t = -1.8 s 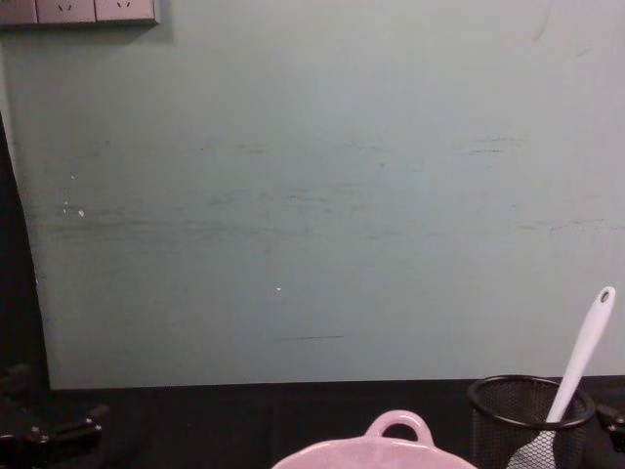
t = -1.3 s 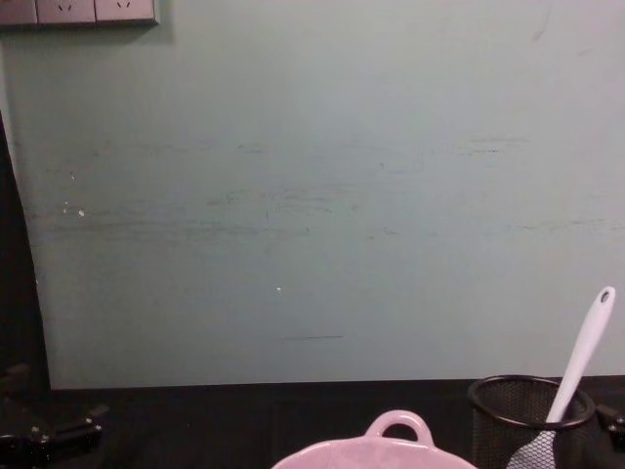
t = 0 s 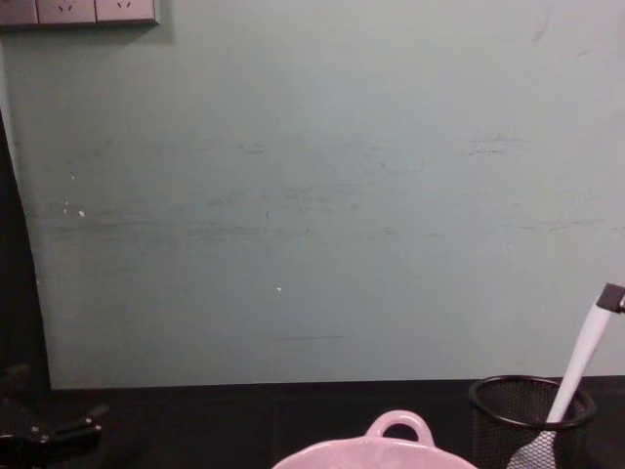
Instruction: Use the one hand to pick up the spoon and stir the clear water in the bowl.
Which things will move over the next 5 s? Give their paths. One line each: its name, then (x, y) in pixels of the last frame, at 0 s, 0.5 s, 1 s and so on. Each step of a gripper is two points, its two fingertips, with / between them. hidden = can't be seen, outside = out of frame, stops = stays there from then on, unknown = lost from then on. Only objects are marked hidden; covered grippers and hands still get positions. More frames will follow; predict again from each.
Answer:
white silicone spatula: (561, 401) (561, 401) (561, 401) (554, 397) (553, 361) (549, 273) (544, 212) (545, 215) (545, 216) (446, 209) (386, 283)
robot's right gripper: (607, 296)/outside (586, 278)/(623, 334) (590, 285)/(614, 319) (600, 295)/(607, 305) (585, 256)/(590, 260) (563, 142)/(569, 144) (549, 84)/(556, 85) (551, 88)/(557, 89) (551, 89)/(557, 90) (447, 79)/(454, 80) (365, 134)/(373, 135)

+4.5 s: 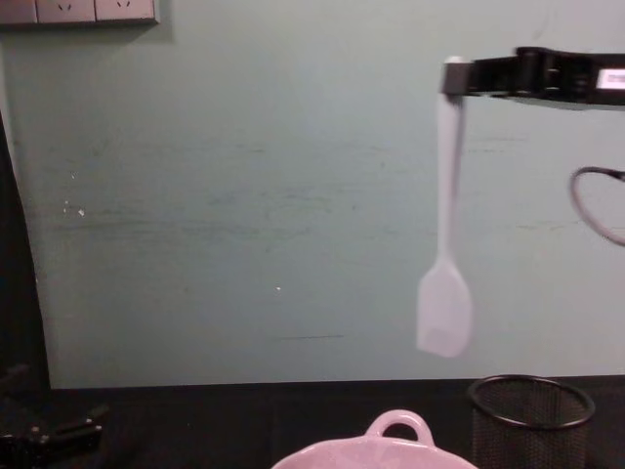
white silicone spatula: (446, 209) (386, 283) (337, 355) (343, 371) (339, 372) (325, 385) (354, 378) (387, 382) (354, 398) (334, 392) (398, 376)
robot's right gripper: (447, 79)/(454, 80) (365, 134)/(373, 135) (329, 231)/(337, 230) (334, 242)/(342, 240) (334, 243)/(342, 241) (317, 264)/(325, 262) (342, 261)/(350, 260) (397, 260)/(404, 258) (342, 279)/(350, 277) (319, 276)/(327, 274) (396, 255)/(403, 254)

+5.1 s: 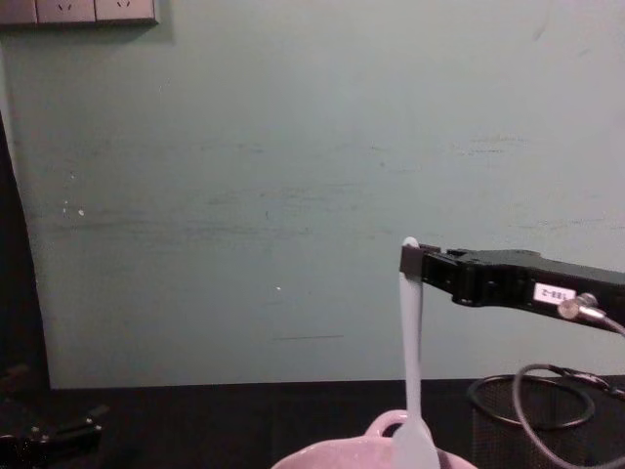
white silicone spatula: (413, 373) (387, 393) (325, 387) (366, 372) (402, 374) (367, 388) (328, 397) (353, 399) (378, 400) (363, 397) (339, 393)
robot's right gripper: (407, 256)/(414, 255) (380, 271)/(387, 269) (319, 264)/(327, 263) (349, 251)/(357, 250) (409, 257)/(416, 256) (359, 279)/(367, 277) (308, 277)/(316, 275) (379, 260)/(386, 259) (395, 274)/(402, 273) (314, 282)/(323, 280) (336, 277)/(344, 276)

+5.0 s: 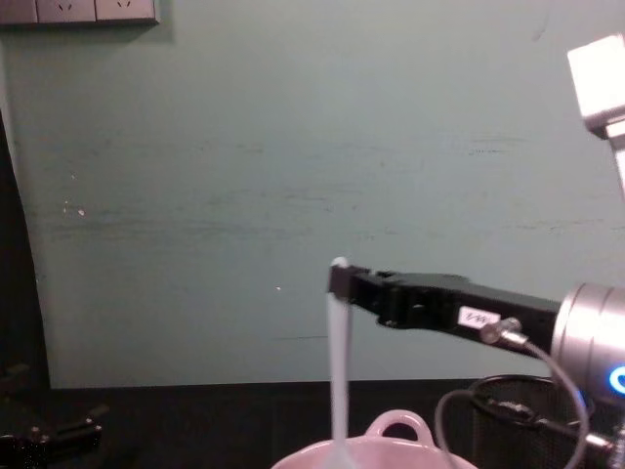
white silicone spatula: (339, 393) (421, 374) (374, 406) (310, 405) (359, 390) (390, 390) (344, 417) (319, 407) (390, 389) (355, 406) (336, 406)
robot's right gripper: (336, 277)/(344, 276) (420, 258)/(427, 257) (366, 284)/(374, 282) (302, 279)/(311, 277) (359, 266)/(367, 265) (414, 270)/(422, 269) (343, 293)/(351, 291) (311, 285)/(319, 284) (383, 270)/(391, 269) (367, 280)/(375, 278) (326, 283)/(335, 282)

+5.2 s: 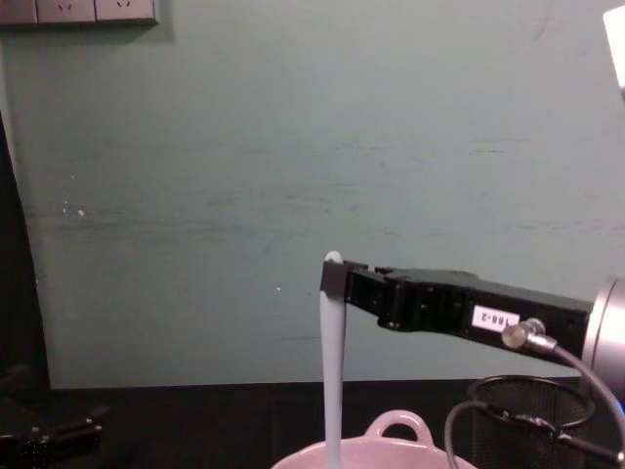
white silicone spatula: (333, 401) (397, 280) (488, 228) (534, 274) (544, 321) (555, 368) (563, 397) (568, 398) stops
robot's right gripper: (330, 275)/(338, 273) (396, 126)/(404, 127) (503, 85)/(511, 85) (540, 168)/(548, 168) (555, 248)/(562, 251) (570, 273)/(576, 277) (599, 281)/outside (598, 299)/outside outside outside (623, 408)/outside

